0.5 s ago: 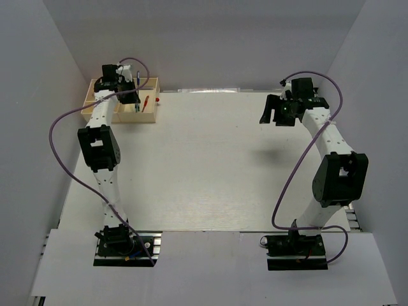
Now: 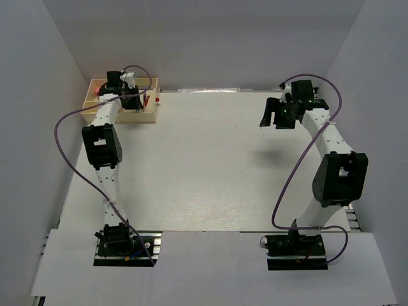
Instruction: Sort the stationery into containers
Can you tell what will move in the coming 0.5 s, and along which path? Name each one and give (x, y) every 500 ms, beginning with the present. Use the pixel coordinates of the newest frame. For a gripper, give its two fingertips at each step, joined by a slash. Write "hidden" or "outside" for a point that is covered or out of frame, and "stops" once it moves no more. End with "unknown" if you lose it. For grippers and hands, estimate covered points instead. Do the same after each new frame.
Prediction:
robot's left gripper: (139, 108)/(142, 108) (124, 83)/(142, 85)
robot's right gripper: (261, 125)/(276, 127) (267, 130)/(284, 129)

